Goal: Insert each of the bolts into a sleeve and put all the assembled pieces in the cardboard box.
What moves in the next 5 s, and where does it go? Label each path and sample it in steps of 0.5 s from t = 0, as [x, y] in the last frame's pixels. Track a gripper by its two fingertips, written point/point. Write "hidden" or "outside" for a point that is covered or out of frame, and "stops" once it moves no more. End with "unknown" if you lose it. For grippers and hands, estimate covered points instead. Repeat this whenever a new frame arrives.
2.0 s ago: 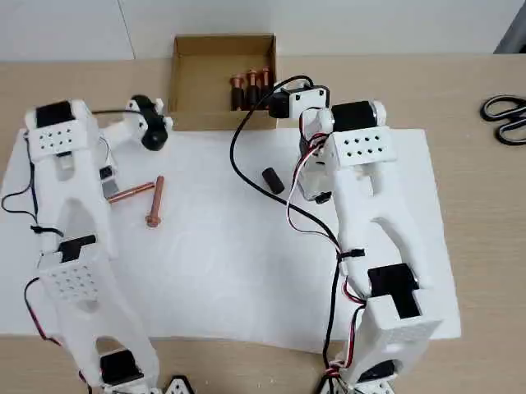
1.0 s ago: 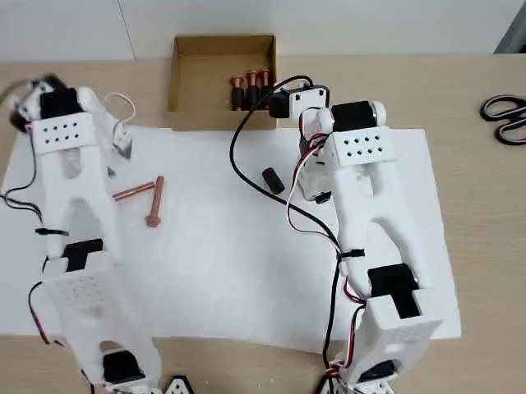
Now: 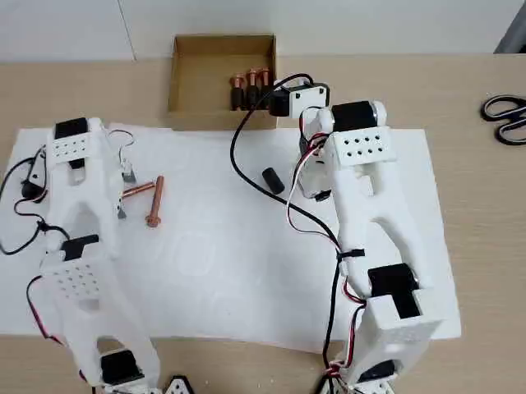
copper bolt: [128, 193] [127, 198] [131, 201] [136, 204] [145, 201] [145, 201] [146, 198] [144, 187] [141, 176] [113, 151] [89, 141]
copper bolt: [156, 203] [155, 208] [161, 207] [167, 206] stops
black sleeve: [321, 190] [321, 190] [321, 190] [321, 190] [321, 190] [321, 190] [321, 190] [321, 190] [321, 190] hidden [336, 148]
left gripper: [122, 216]/[131, 181] [122, 207]/[126, 191] [126, 204]/[134, 196] [130, 202]/[141, 200] [139, 198]/[150, 199] [141, 191]/[152, 193] [141, 192]/[153, 195] [139, 184]/[150, 186] [136, 175]/[147, 178] [107, 147]/[120, 147] [82, 142]/[99, 140]
right gripper: [311, 192]/[330, 186] [311, 192]/[330, 186] [311, 192]/[330, 186] [311, 192]/[330, 186] [311, 192]/[330, 186] [311, 192]/[330, 186] [311, 192]/[330, 186] [311, 192]/[330, 186] [311, 192]/[330, 186] [311, 162]/[332, 156] [323, 159]/[348, 150]

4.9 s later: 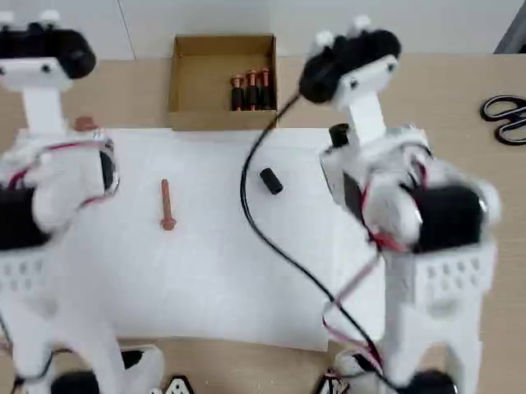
copper bolt: [86, 137] [102, 158] [147, 165] [191, 171] [218, 177] [219, 179] [220, 182] [222, 187] [224, 200] [226, 212] [231, 218]
black sleeve: [340, 138] [317, 189] [289, 203] [262, 217] [245, 225] hidden hidden hidden hidden hidden hidden
left gripper: [80, 138]/[96, 136] [92, 159]/[113, 156] [137, 166]/[157, 163] [182, 173]/[202, 170] [210, 178]/[229, 176] [211, 181]/[231, 179] [212, 184]/[232, 181] [215, 188]/[234, 186] [216, 202]/[236, 200] [217, 214]/[237, 213] [219, 214]/[242, 216]
right gripper: [328, 150]/[353, 142] [304, 193]/[328, 184] [278, 208]/[300, 197] [253, 224]/[273, 211] [237, 234]/[256, 220] [235, 236]/[254, 222] [233, 238]/[252, 223] stops

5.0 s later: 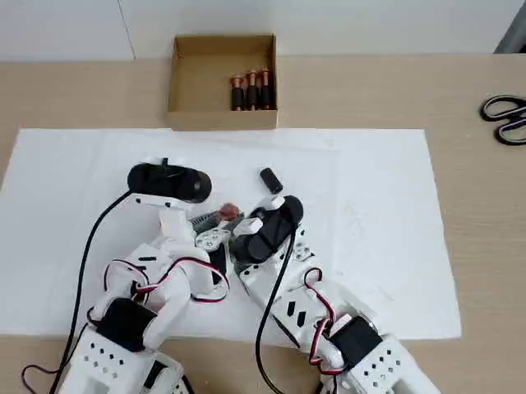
copper bolt: [231, 218] [238, 224] [311, 193] hidden hidden hidden hidden hidden hidden [219, 98] [219, 98]
black sleeve: hidden hidden hidden [345, 111] hidden hidden hidden hidden hidden [219, 103] [219, 103]
left gripper: [219, 214]/[242, 216] [214, 218]/[242, 224] [126, 221]/[159, 215] [99, 224]/[132, 214] stops
right gripper: [231, 238]/[250, 223] [233, 236]/[251, 221] [303, 208]/[325, 196] [328, 132]/[351, 125] [265, 63]/[285, 57] [227, 65]/[245, 59] [210, 82]/[228, 76] [210, 97]/[229, 90] [229, 91]/[251, 84] [249, 85]/[274, 78] [254, 119]/[278, 113]

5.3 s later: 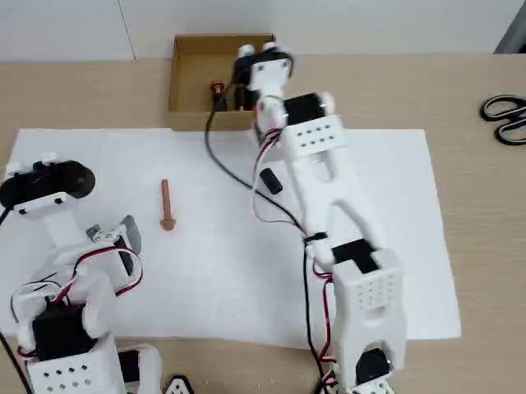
black sleeve: [271, 181] [271, 181] [272, 181] [279, 182] [296, 183] [299, 187] [302, 185] [306, 184] [310, 184] [314, 184] [311, 167]
left gripper: [96, 226]/[130, 216] [96, 226]/[129, 216] [96, 226]/[130, 216] [96, 226]/[130, 216] [96, 226]/[130, 216] [99, 228]/[131, 218] [99, 228]/[131, 218] [99, 228]/[131, 218] [99, 228]/[131, 218] [99, 228]/[131, 218] [101, 216]/[133, 215]
right gripper: [256, 140]/[280, 134] [247, 168]/[279, 163] [252, 177]/[283, 172] [264, 178]/[292, 172] [284, 176]/[309, 173] [288, 181]/[311, 177] [292, 186]/[311, 182] [296, 186]/[315, 182] [301, 185]/[319, 182] [305, 185]/[323, 181] [302, 168]/[321, 165]

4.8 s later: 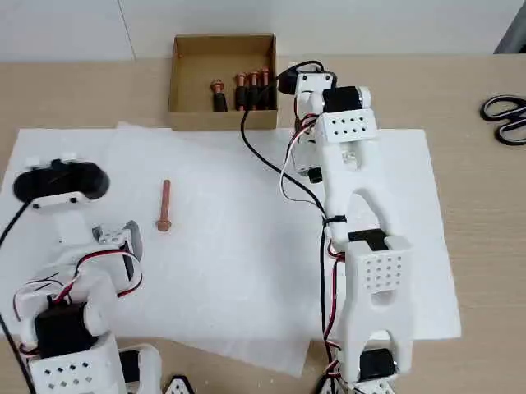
copper bolt: [165, 206] [165, 206] [165, 206] [163, 206] [168, 205] [168, 191] [156, 209] [161, 214] [182, 213] stops
black sleeve: [314, 172] [307, 160] [314, 167] stops
left gripper: [99, 227]/[132, 222] [105, 199]/[133, 204] [141, 195]/[164, 195] [142, 216]/[168, 218] [158, 213]/[174, 216] [155, 198]/[165, 207] [141, 208]/[145, 220] [145, 209]/[148, 222] [161, 192]/[165, 207] [142, 155]/[156, 168] [137, 165]/[158, 169]
right gripper: [304, 172]/[323, 169] [298, 162]/[317, 158] [304, 169]/[323, 165] stops

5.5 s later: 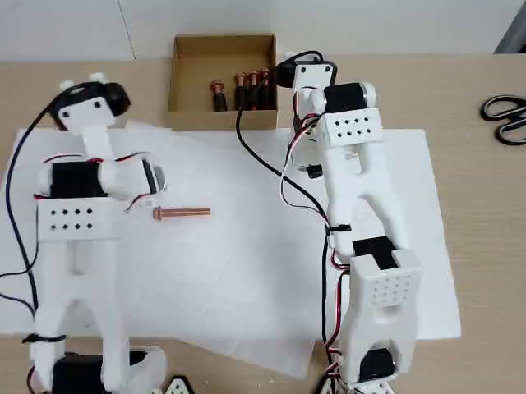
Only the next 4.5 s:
copper bolt: [182, 213] [182, 213] [181, 214] [181, 219] [174, 222] [165, 221] [165, 222] [167, 223] stops
left gripper: [131, 176]/[160, 171] [152, 204]/[171, 189] [169, 227]/[180, 205] [170, 227]/[178, 211] [164, 223]/[174, 213] [155, 217]/[170, 213] [158, 217]/[172, 217] [161, 215]/[176, 219] stops

